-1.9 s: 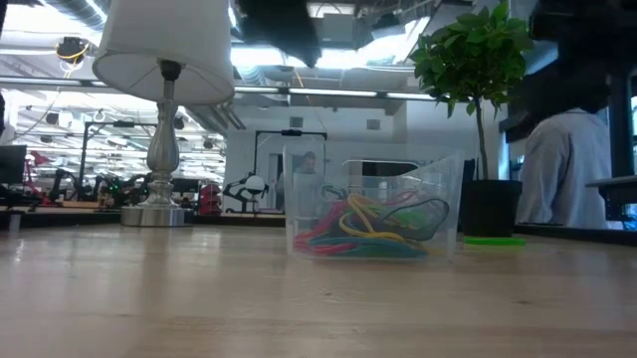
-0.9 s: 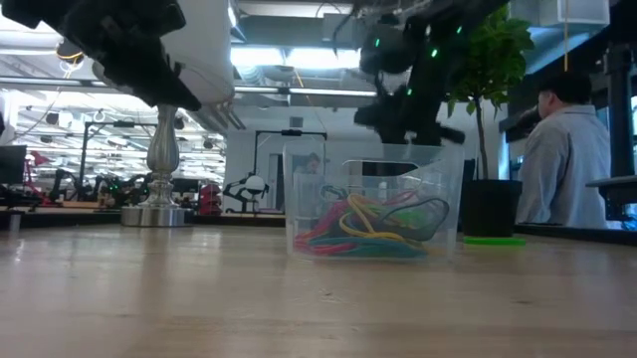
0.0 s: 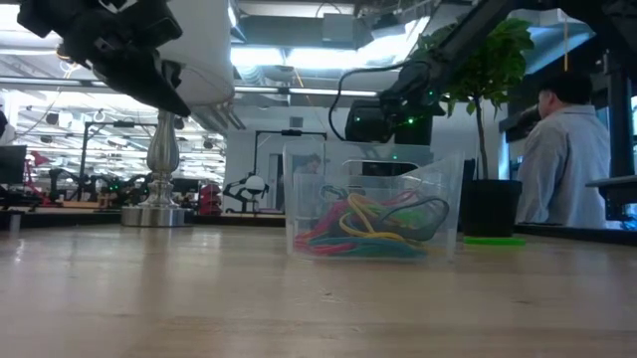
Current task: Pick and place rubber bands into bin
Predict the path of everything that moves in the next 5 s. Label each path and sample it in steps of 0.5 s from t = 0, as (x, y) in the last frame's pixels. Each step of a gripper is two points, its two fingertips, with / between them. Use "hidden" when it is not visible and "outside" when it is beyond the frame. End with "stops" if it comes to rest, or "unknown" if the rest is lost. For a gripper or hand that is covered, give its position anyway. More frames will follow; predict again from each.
yellow rubber band: hidden hidden (366, 142) (341, 92) (352, 56) (347, 78) (348, 116) (343, 202) (340, 209) stops
robot's left gripper: (189, 114)/(189, 114) (194, 116)/(194, 116) (190, 85)/(190, 85) (177, 92)/(177, 92) (154, 92)/(154, 92) (161, 79)/(161, 79) stops
robot's right gripper: (401, 248)/(424, 246) (403, 240)/(404, 240) (377, 145)/(377, 145) (338, 38)/(338, 38) (365, 12)/(365, 12) (372, 11)/(372, 11) (365, 55)/(365, 55) (345, 182)/(345, 182) (336, 175)/(347, 178) (387, 135)/(395, 140) (488, 173)/(497, 178)

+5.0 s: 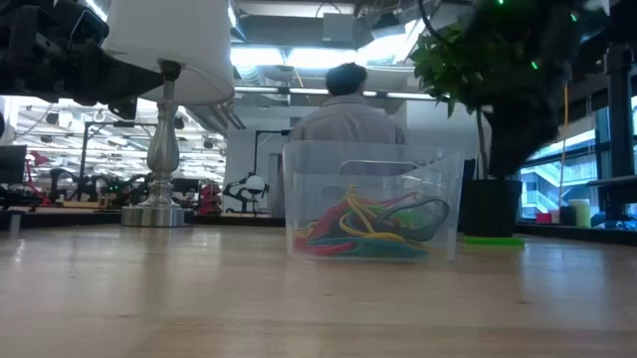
green rubber band: (494, 241) (494, 240) (495, 225) (458, 141) (405, 105) (371, 202) (369, 206) (366, 209) stops
robot's right gripper: (488, 173)/(497, 178) (508, 241)/(517, 241) (515, 246)/(516, 245) (469, 124)/(469, 124) (411, 88)/(411, 88) (373, 185)/(373, 185) (380, 184)/(374, 187) (368, 103)/(360, 112) (422, 81)/(415, 88) (483, 108)/(482, 108) (501, 90)/(501, 90)

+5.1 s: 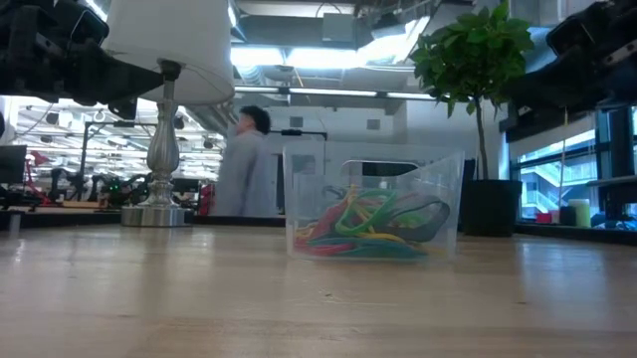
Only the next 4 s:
robot's right gripper: (504, 87)/(504, 87) (521, 58)/(521, 58) (519, 84)/(517, 86) stops

